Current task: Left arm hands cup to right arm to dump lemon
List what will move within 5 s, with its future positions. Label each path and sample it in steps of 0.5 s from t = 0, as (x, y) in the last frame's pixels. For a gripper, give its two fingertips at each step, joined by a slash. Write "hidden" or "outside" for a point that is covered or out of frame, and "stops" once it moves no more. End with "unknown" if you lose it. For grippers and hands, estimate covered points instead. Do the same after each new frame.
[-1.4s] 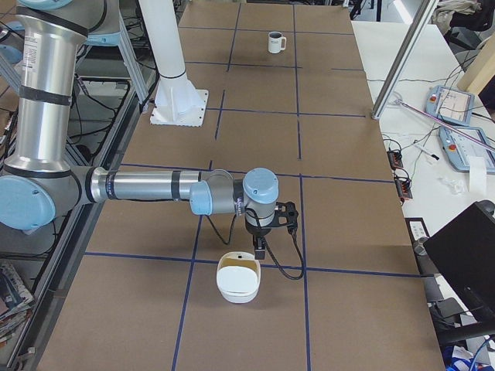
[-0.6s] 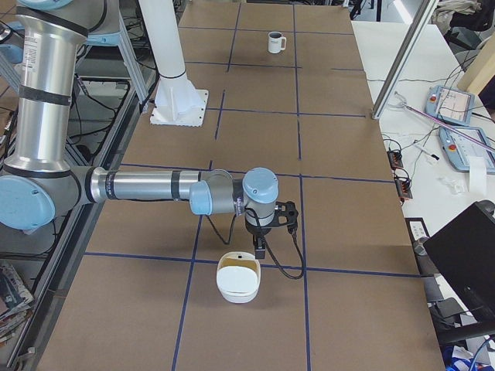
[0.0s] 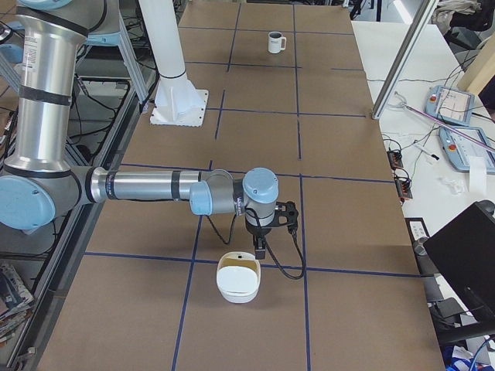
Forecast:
white mug: (275, 43) (275, 43) (275, 43) (275, 43) (275, 43) (275, 43) (277, 43) (279, 43) (281, 46) (284, 54) (287, 60)
robot's left gripper: outside outside outside/(274, 2) (274, 9)/(273, 14) (273, 19)/(274, 24) (273, 27)/(274, 33) (271, 35)/(271, 38) (273, 36)/(273, 37) (283, 35)/(283, 36) (281, 46)/(282, 47) (278, 52)/(279, 52)
robot's right gripper: (258, 228)/(259, 254) (258, 229)/(259, 255) (259, 227)/(261, 253) (260, 222)/(263, 247) (262, 218)/(267, 243) (261, 217)/(267, 242) (260, 215)/(267, 239) (271, 199)/(279, 220) (289, 159)/(298, 178) (291, 134)/(301, 151) (283, 106)/(293, 119)

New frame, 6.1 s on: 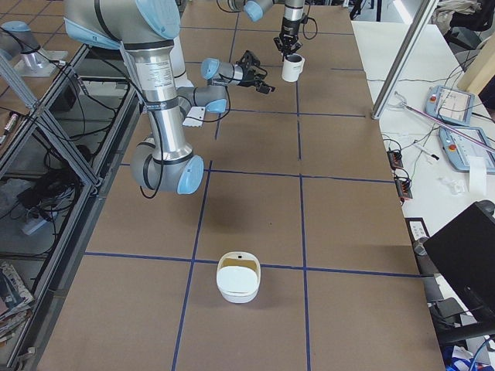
white mug: (292, 68) (285, 70) (279, 73) (276, 74) (272, 75) (269, 75) (268, 76) (268, 89) (265, 121) (261, 164) (255, 193)
yellow-green lemon: hidden hidden hidden hidden hidden hidden hidden hidden hidden (258, 175) (252, 194)
robot's left gripper: (285, 61)/(286, 61) (279, 60)/(279, 61) (272, 65)/(273, 65) (268, 67)/(269, 67) (264, 67)/(265, 68) (261, 67)/(262, 67) (258, 65)/(263, 68) (253, 55)/(267, 61) stops
robot's right gripper: (266, 79)/(274, 90) (265, 77)/(275, 87) (264, 76)/(274, 85) (264, 76)/(274, 85) (264, 76)/(274, 85) (263, 76)/(273, 85) (263, 78)/(272, 85) (265, 89)/(273, 97) (265, 117)/(271, 127) (260, 156)/(265, 172) (255, 192)/(258, 212)

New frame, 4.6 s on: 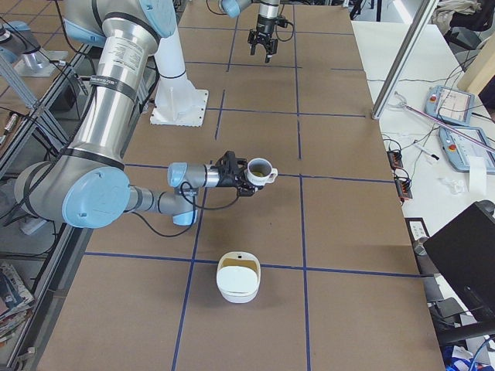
white mug: (260, 173) (253, 198) (247, 218) (242, 232) (242, 234) (244, 234) (243, 235) (241, 238) (239, 240) (244, 233) (252, 221)
yellow-green lemon: (258, 175) (251, 199) (245, 218) (241, 235) hidden hidden hidden hidden hidden hidden hidden
robot's left gripper: (254, 55)/(267, 62) (254, 55)/(267, 62) (253, 55)/(267, 62) (254, 56)/(268, 62) (254, 56)/(267, 62) (254, 55)/(267, 62) (255, 56)/(269, 62) (260, 54)/(274, 60) (263, 51)/(277, 55) stops
robot's right gripper: (259, 167)/(264, 184) (254, 195)/(257, 216) (248, 202)/(250, 224) (244, 217)/(243, 238) (248, 216)/(245, 231) (251, 221)/(247, 228) (252, 226)/(246, 226) (249, 232)/(244, 226) (247, 237)/(241, 227) (250, 234)/(243, 227) (261, 214)/(255, 214)

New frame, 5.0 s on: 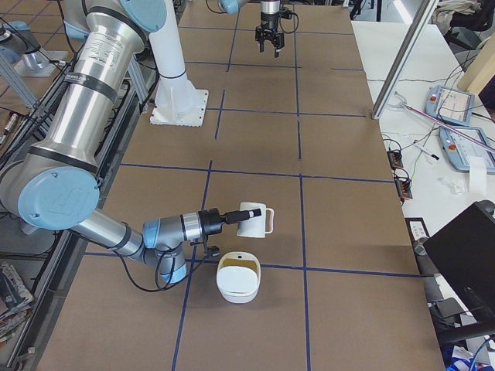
white mug: (253, 220) (264, 197) (275, 173) (286, 146) (289, 125) (285, 109) (280, 93) (275, 88) (273, 86) (273, 83) (273, 81)
robot's left gripper: (263, 52)/(277, 57) (263, 53)/(277, 58) (264, 53)/(277, 59) (267, 52)/(280, 57) (268, 50)/(282, 55) (269, 51)/(282, 56) (270, 55)/(279, 62) (272, 58)/(280, 66) (271, 61)/(279, 69) (267, 64)/(275, 72) (266, 65)/(273, 74)
robot's right gripper: (262, 212)/(256, 213) (274, 184)/(268, 192) (283, 160)/(278, 175) (291, 134)/(290, 153) (293, 116)/(295, 134) (289, 101)/(293, 115) (280, 88)/(285, 99) (274, 89)/(279, 99) (272, 86)/(277, 95) stops

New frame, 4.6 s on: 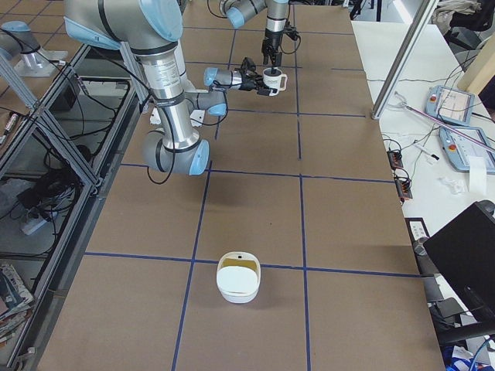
white mug: (273, 82) (273, 81) (273, 80) (272, 79) (272, 78) (271, 76) (272, 66) (274, 53) (273, 46) (272, 41) (274, 39)
robot's left gripper: (266, 65)/(274, 73) (266, 65)/(273, 74) (266, 66)/(272, 74) (266, 69)/(270, 73) (267, 71)/(268, 72) (266, 69)/(267, 69) (267, 59)/(268, 60) (272, 46)/(272, 46) (273, 37)/(273, 37) (270, 35)/(270, 35) (271, 33)/(271, 33)
robot's right gripper: (272, 83)/(277, 91) (272, 84)/(277, 92) (273, 81)/(278, 89) (273, 80)/(278, 89) (272, 81)/(277, 89) (268, 89)/(274, 98) (266, 93)/(272, 101) (283, 100)/(290, 108) (309, 116)/(318, 126) (323, 132)/(332, 148) (302, 152)/(310, 169)

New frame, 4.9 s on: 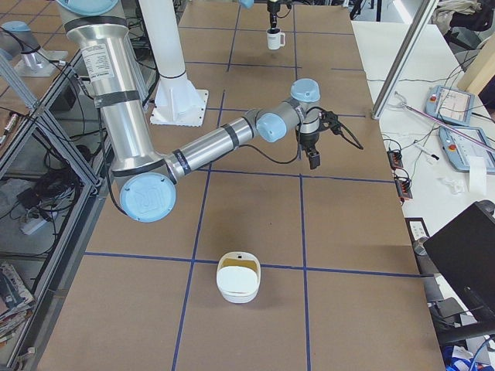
robot's left gripper: (271, 33)/(271, 33) (269, 33)/(269, 33) (267, 33)/(267, 34) (266, 22)/(269, 28) (271, 6)/(273, 10) outside outside outside outside stops
robot's right gripper: (305, 150)/(314, 168) (297, 154)/(304, 172) (296, 155)/(303, 172) (294, 153)/(301, 170) (289, 159)/(295, 179) (260, 177)/(262, 199) (245, 204)/(248, 228) (242, 218)/(246, 244) (240, 220)/(243, 246) stops

